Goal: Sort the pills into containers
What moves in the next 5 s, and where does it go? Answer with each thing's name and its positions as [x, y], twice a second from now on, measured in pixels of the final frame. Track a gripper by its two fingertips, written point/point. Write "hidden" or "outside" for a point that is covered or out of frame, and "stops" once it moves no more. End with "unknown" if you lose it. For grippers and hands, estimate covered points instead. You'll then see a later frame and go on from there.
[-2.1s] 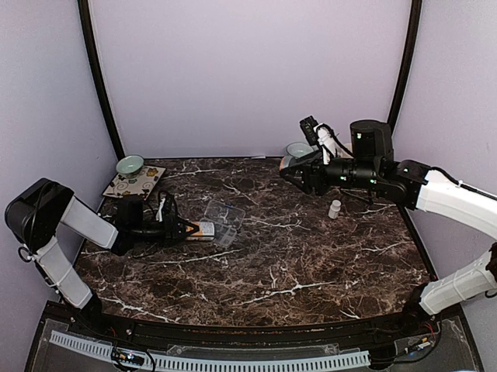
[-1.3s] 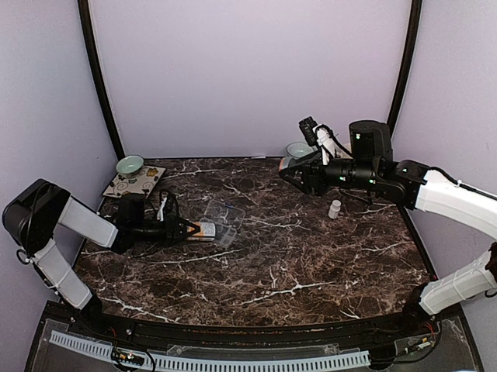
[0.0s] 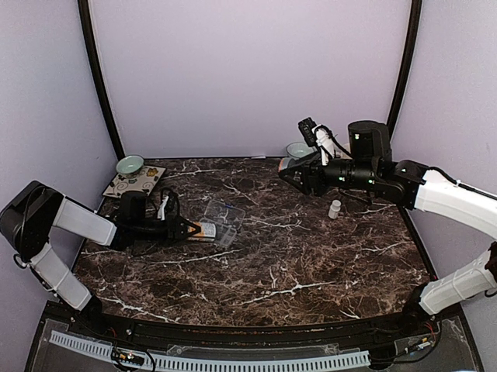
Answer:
orange-labelled pill bottle: [204, 231] [205, 230] [206, 229] [206, 229] [203, 232] [203, 213] [204, 193] [211, 172] [221, 151] [227, 141] [229, 141]
grey bottle cap: [285, 167] [285, 167] [283, 168] [283, 168] [283, 168] [280, 163] [277, 158] [273, 151] [271, 145] [266, 144] [263, 143]
robot's left gripper: [193, 233]/[199, 230] [193, 232]/[200, 229] [194, 231]/[200, 228] [194, 232]/[200, 229] [192, 234]/[197, 230] [195, 224]/[197, 218] [198, 203]/[196, 196] [208, 182]/[202, 173] [220, 158]/[211, 148] [224, 148]/[213, 136] [228, 152]/[217, 140]
robot's right gripper: [280, 174]/[291, 166] [280, 174]/[291, 166] [279, 176]/[290, 167] [279, 176]/[290, 167] [279, 176]/[289, 167] [277, 178]/[287, 169] [274, 171]/[284, 163] [268, 155]/[277, 148] [266, 151]/[274, 144] [260, 148]/[267, 141] [259, 151]/[266, 144]

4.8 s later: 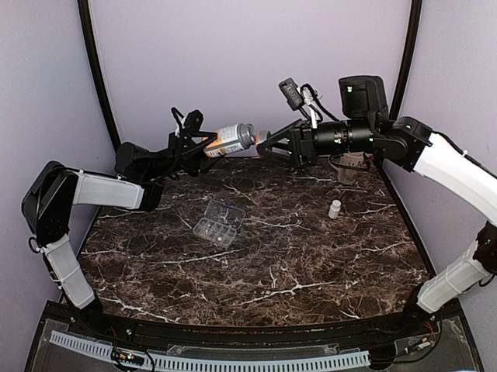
orange-labelled pill bottle: [228, 139] [231, 144] [234, 148] [237, 152] [238, 155] [238, 158] [239, 160] [238, 159] [238, 151] [241, 148] [243, 149]
grey bottle cap: [263, 143] [263, 145] [263, 147] [263, 149] [263, 153] [262, 157] [262, 160] [261, 159] [261, 151] [265, 151] [266, 153]
robot's left gripper: [227, 150]/[216, 138] [232, 157]/[221, 145] [235, 161]/[225, 150] [236, 160]/[226, 150] [237, 163]/[228, 153] [237, 165]/[228, 155] [238, 168]/[228, 157] [237, 166]/[228, 157] [235, 156]/[227, 149] [234, 151]/[230, 148] [235, 154]/[235, 154]
robot's right gripper: [259, 149]/[266, 142] [259, 151]/[267, 143] [258, 154]/[266, 146] [258, 155]/[265, 147] [258, 161]/[266, 151] [257, 165]/[267, 153] [258, 171]/[268, 156] [255, 168]/[266, 156] [257, 151]/[265, 151] [260, 146]/[265, 155] [264, 149]/[265, 165]

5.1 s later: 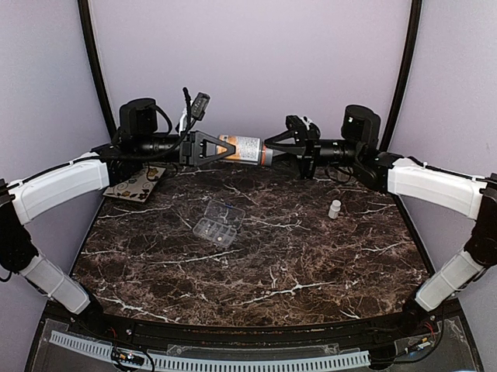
orange-labelled pill bottle: [243, 150] [244, 146] [245, 153] [246, 158] [250, 167] [248, 168] [248, 169] [245, 167] [248, 163] [251, 159] [252, 161]
grey bottle cap: [266, 153] [267, 150] [268, 154] [269, 157] [274, 166] [273, 168] [271, 169] [267, 164] [270, 160] [272, 157] [274, 159]
robot's left gripper: [235, 152]/[235, 152] [235, 148]/[236, 150] [237, 156]/[237, 157] [238, 161]/[237, 161] [242, 168]/[239, 167] [241, 171]/[238, 169] [241, 172]/[236, 169] [241, 173]/[235, 165] [247, 169]/[239, 158] stops
robot's right gripper: [264, 146]/[263, 163] [264, 140]/[263, 160] [265, 145]/[265, 165] [265, 147]/[267, 166] [262, 148]/[267, 167] [264, 145]/[270, 164] [271, 137]/[280, 152] [295, 135]/[305, 137] [290, 165]/[299, 156] [280, 177]/[291, 162] [273, 174]/[285, 158]

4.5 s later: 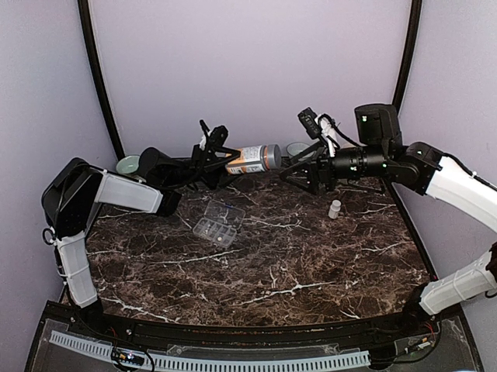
orange-labelled pill bottle: [251, 159] [252, 161] [253, 162] [253, 162] [252, 158] [251, 147] [249, 135] [250, 135] [252, 148] [246, 150] [245, 151]
grey bottle cap: [273, 157] [274, 159] [275, 161] [274, 161] [274, 157] [273, 148] [273, 136] [275, 137] [277, 149] [269, 149] [268, 150]
robot's left gripper: [248, 169]/[239, 156] [249, 170]/[241, 158] [251, 172]/[242, 159] [251, 171]/[242, 159] [250, 168]/[241, 157] [247, 153]/[240, 147] [242, 138]/[240, 138] [241, 133]/[243, 136] [241, 148]/[243, 148] [237, 153]/[236, 150] [238, 157]/[236, 152]
robot's right gripper: [280, 177]/[291, 162] [273, 174]/[285, 158] [271, 170]/[282, 155] [270, 167]/[277, 156] [268, 162]/[275, 157] [268, 144]/[273, 152] [268, 129]/[269, 145] [270, 125]/[268, 142] [264, 135]/[264, 156] [268, 140]/[270, 159] [269, 145]/[273, 165]

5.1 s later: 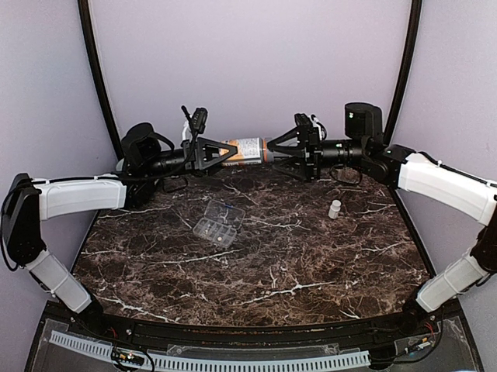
orange-labelled pill bottle: [245, 151] [247, 153] [249, 155] [251, 158] [251, 163] [251, 163] [250, 161] [252, 149] [254, 146] [256, 146] [263, 152]
grey bottle cap: [268, 150] [270, 152] [271, 154] [273, 158] [273, 163] [272, 163] [271, 161] [274, 150] [277, 150] [279, 150] [287, 155]
robot's left gripper: [237, 156]/[235, 151] [239, 160]/[236, 153] [247, 168]/[240, 156] [247, 168]/[240, 154] [248, 172]/[241, 158] [249, 173]/[241, 159] [248, 171]/[241, 158] [250, 153]/[244, 145] [247, 149]/[246, 149] [245, 147]/[248, 150] [252, 153]/[255, 157]
robot's right gripper: [269, 146]/[274, 167] [275, 141]/[285, 154] [284, 168]/[300, 154] [277, 180]/[292, 159] [270, 178]/[284, 154] [266, 176]/[274, 161] [264, 172]/[273, 161] [268, 148]/[274, 156] [272, 144]/[270, 162] [273, 140]/[269, 161] [268, 140]/[266, 160]

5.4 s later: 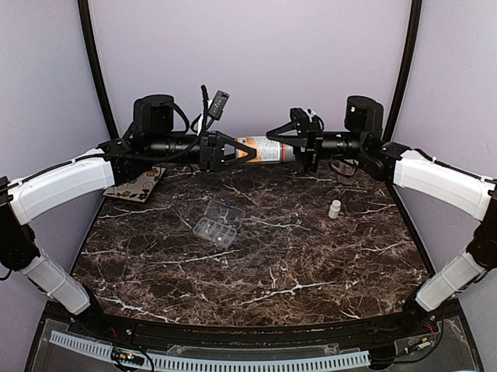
orange-labelled pill bottle: [263, 150] [264, 161] [276, 174] [292, 187] [308, 200] [308, 203] stops
grey bottle cap: [287, 150] [286, 159] [292, 168] [301, 178] [309, 187] [310, 190] [309, 194] stops
robot's left gripper: [251, 152]/[255, 155] [235, 164]/[243, 166] [214, 164]/[228, 165] [196, 191]/[213, 189] [192, 201]/[210, 199] [194, 204]/[211, 202] [195, 206]/[212, 204] [195, 206]/[212, 204] [194, 206]/[212, 204] [192, 207]/[211, 205] [183, 220]/[202, 216]
robot's right gripper: [267, 137]/[268, 155] [266, 149]/[271, 163] [272, 158]/[284, 165] [296, 194]/[311, 190] [301, 196]/[316, 190] [302, 199]/[317, 194] [301, 203]/[315, 198] [299, 205]/[315, 199] [298, 204]/[316, 198] [303, 193]/[323, 186] [295, 167]/[314, 161]

